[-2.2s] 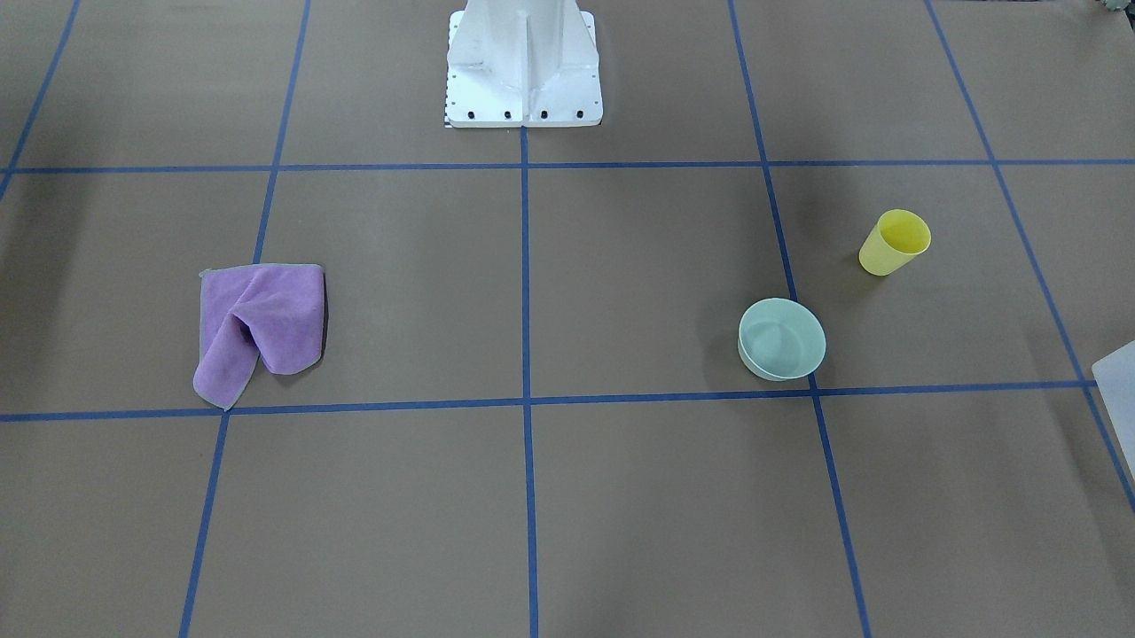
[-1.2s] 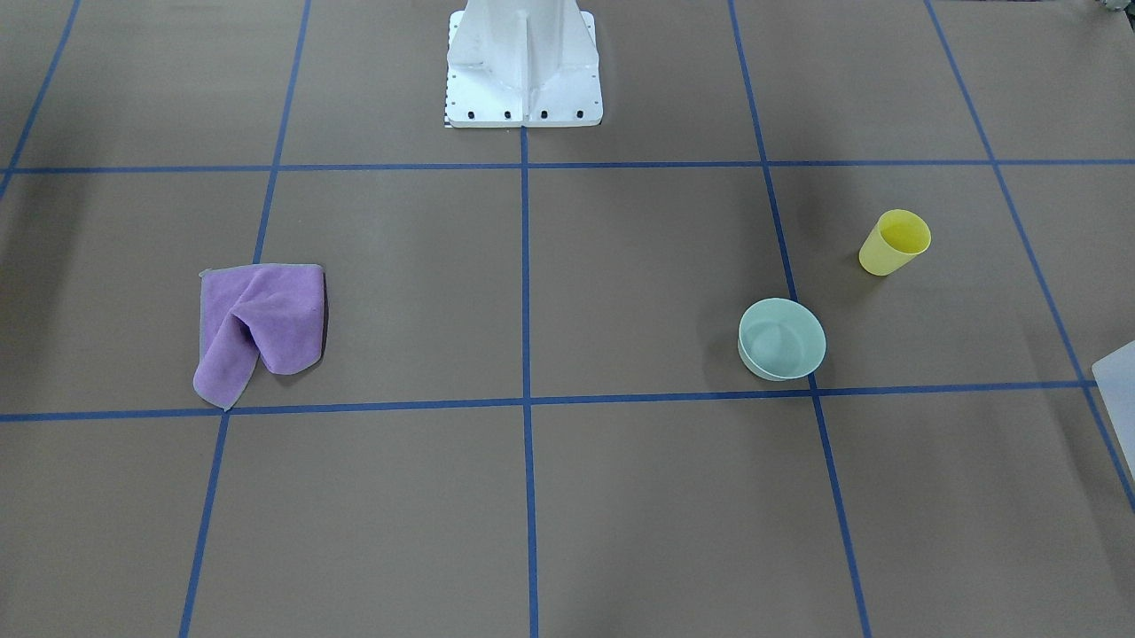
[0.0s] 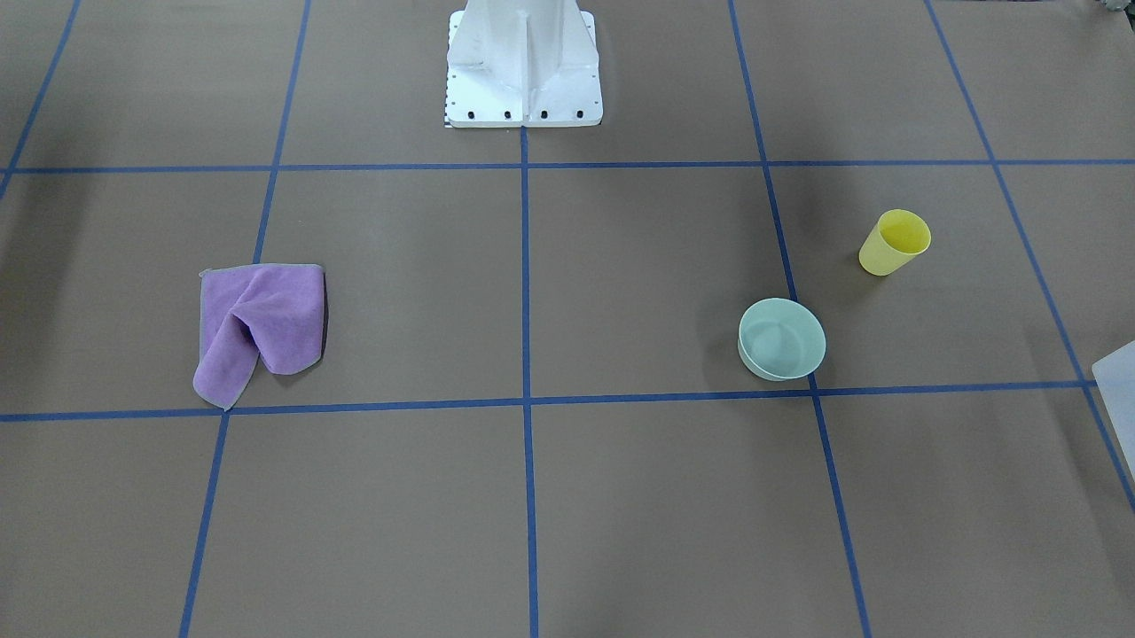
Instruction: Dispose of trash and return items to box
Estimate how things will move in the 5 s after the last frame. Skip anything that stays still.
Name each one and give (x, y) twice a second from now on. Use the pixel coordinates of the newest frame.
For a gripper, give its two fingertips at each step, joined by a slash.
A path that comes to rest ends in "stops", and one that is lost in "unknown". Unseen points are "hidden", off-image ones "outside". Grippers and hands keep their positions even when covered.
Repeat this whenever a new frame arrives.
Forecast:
yellow cup: (894, 241) (894, 241) (894, 241) (894, 241) (894, 241) (893, 240) (892, 238) (933, 246) (1017, 264) (1100, 281) hidden
robot's left gripper: outside outside (1113, 251)/(1058, 257) (986, 250)/(938, 256) (955, 242)/(908, 247) (940, 232)/(893, 236) (913, 235)/(893, 237) (918, 228)/(916, 228) (977, 231)/(976, 231) (1118, 271)/(1117, 271) outside

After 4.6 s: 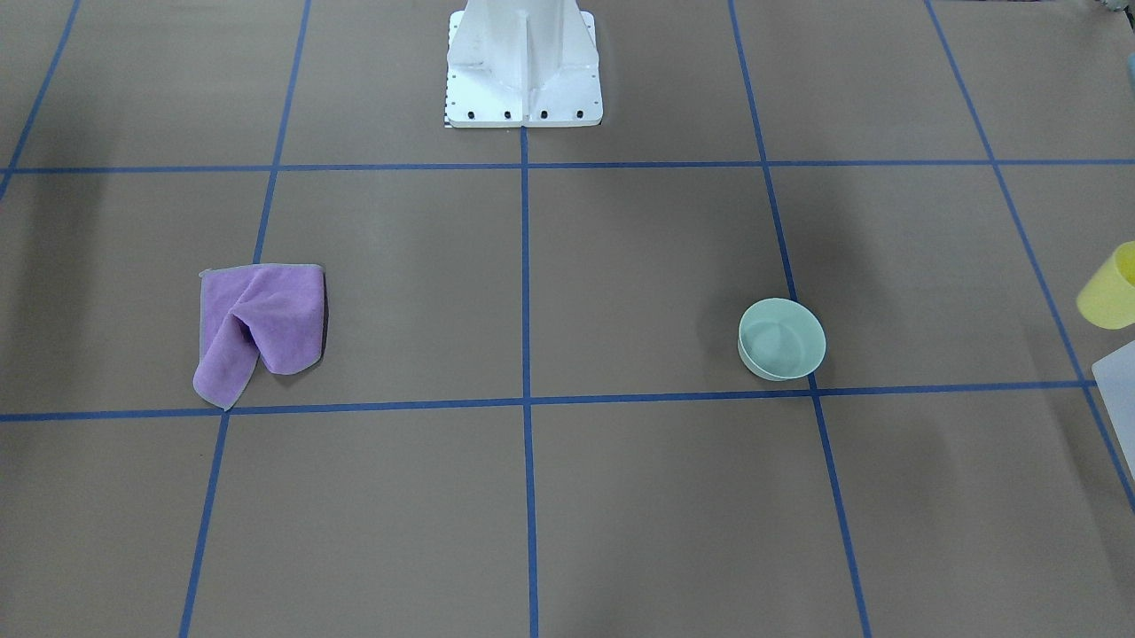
robot's left gripper: outside outside outside outside outside outside outside outside outside outside/(1094, 392) (1100, 361)/(1053, 383)
robot's right gripper: outside outside outside outside outside outside outside outside outside (169, 267)/(95, 269) (250, 313)/(184, 316)

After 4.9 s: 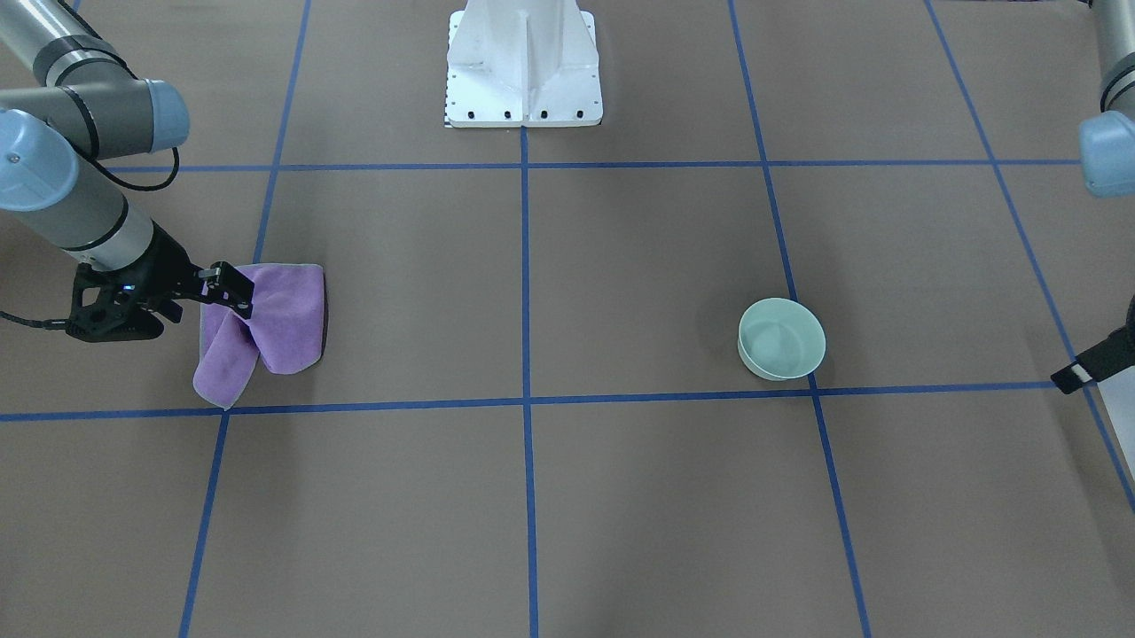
purple cloth: (259, 326) (241, 336) (224, 345) (146, 355) (80, 360) hidden hidden hidden hidden hidden hidden
mint green bowl: (782, 339) (782, 339) (782, 339) (782, 339) (782, 339) (781, 341) (781, 343) (817, 345) (891, 349) hidden hidden
robot's left gripper: (1110, 362)/(1063, 384) (1071, 358)/(1021, 380) (990, 366)/(936, 386) (911, 361)/(857, 376) (869, 341)/(817, 353) (845, 336)/(800, 346) (813, 342)/(808, 343) (820, 332)/(818, 333) (913, 338)/(911, 338) (1104, 368)/(1102, 368) outside
robot's right gripper: (240, 308)/(173, 311) (267, 322)/(217, 324) (237, 330)/(228, 331) (124, 342)/(120, 342) outside outside outside outside outside outside outside

